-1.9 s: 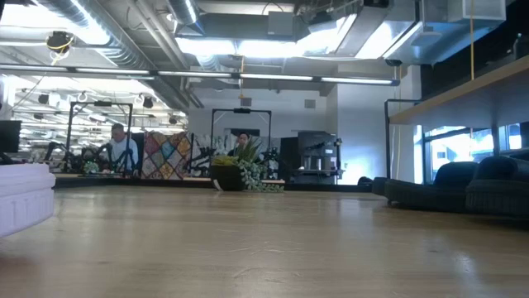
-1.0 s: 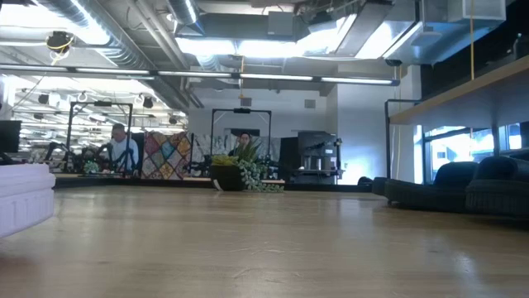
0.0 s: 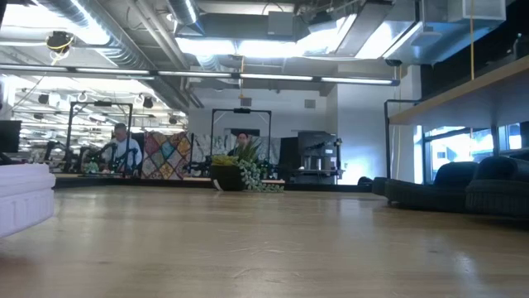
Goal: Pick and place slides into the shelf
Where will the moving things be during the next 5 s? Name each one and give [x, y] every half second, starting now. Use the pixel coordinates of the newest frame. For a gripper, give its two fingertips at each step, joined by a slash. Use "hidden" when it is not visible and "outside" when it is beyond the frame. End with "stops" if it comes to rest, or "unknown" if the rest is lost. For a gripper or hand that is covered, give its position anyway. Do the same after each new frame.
pink slide sandal: hidden hidden hidden hidden hidden hidden [422, 46] [415, 63] [410, 78] stops
robot's left gripper: outside outside outside outside outside outside [382, 51]/[385, 40] [382, 68]/[385, 58] [378, 85]/[382, 76] [379, 85]/[385, 70] [384, 81]/[392, 57]
robot's right gripper: outside outside outside outside outside outside outside outside/[433, 1] outside/[425, 8] stops

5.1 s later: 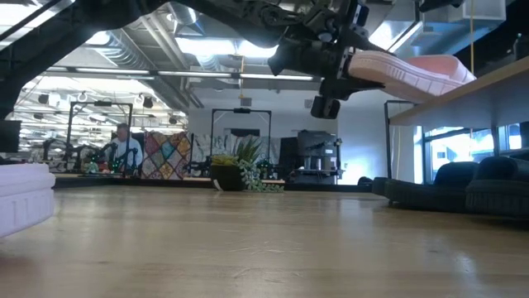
pink slide sandal: [414, 77] [417, 74] [419, 71] [422, 68] [422, 68] [420, 68] [425, 74] [436, 86] [442, 93] stops
robot's left gripper: [383, 82]/[392, 54] [382, 86]/[394, 47] [381, 85]/[394, 46] [391, 66]/[399, 26] [391, 67]/[399, 27] [390, 67]/[398, 28] [389, 69]/[397, 30] [389, 68]/[397, 29] [390, 67]/[398, 27] [384, 26]/outside [346, 9]/outside
robot's right gripper: outside/[425, 9] outside/[429, 16] [434, 0]/[406, 24] [437, 25]/[408, 44] [443, 38]/[418, 53] [442, 42]/[417, 56] [444, 65]/[420, 76] [462, 71]/[443, 79] [479, 73]/[460, 80] [453, 43]/[444, 59] [446, 8]/[438, 35]

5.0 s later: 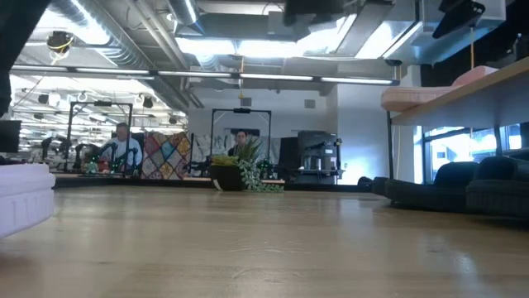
pink slide sandal: [442, 93] [442, 93] [442, 93] [435, 93] [429, 93] [427, 94] [429, 86] [467, 29] [446, 8] hidden [405, 1]
robot's left gripper: [346, 9]/outside [322, 16]/outside [330, 6]/outside [330, 5]/outside [330, 5]/outside [330, 5]/outside [330, 5]/outside [330, 5]/outside [329, 6]/outside [328, 10]/outside [324, 17]/outside
robot's right gripper: [446, 8]/[438, 35] [491, 26]/[510, 50] [502, 24]/[526, 50] [513, 65]/outside [496, 69]/[514, 92] [495, 73]/[505, 86] [500, 79]/[500, 80] outside outside outside outside

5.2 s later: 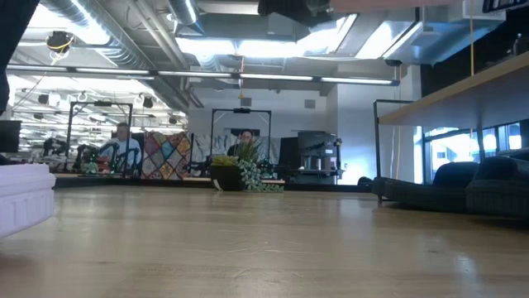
pink slide sandal: [397, 2] [405, 0] hidden hidden [498, 48] [502, 44] [509, 37] [506, 39] [499, 42] stops
robot's left gripper: [317, 26]/[330, 3] [304, 27]/[314, 5] [297, 32]/[305, 11] [299, 32]/[307, 12] [300, 33]/[307, 11] [300, 32]/[308, 8] [301, 31]/[311, 5] [301, 29]/[312, 2] [302, 26]/outside outside outside

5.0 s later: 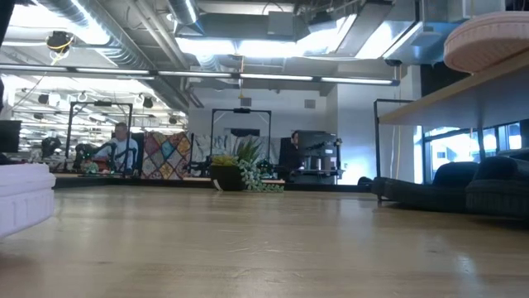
pink slide sandal: [15, 199] [15, 199] [15, 199] [15, 199] [15, 199] [15, 199] [15, 199] [84, 149] [171, 87] [279, 40] [364, 25]
robot's left gripper: outside outside outside [14, 57]/outside outside outside outside outside [26, 30]/[26, 28] [309, 13]/[309, 13] [354, 6]/[354, 6]

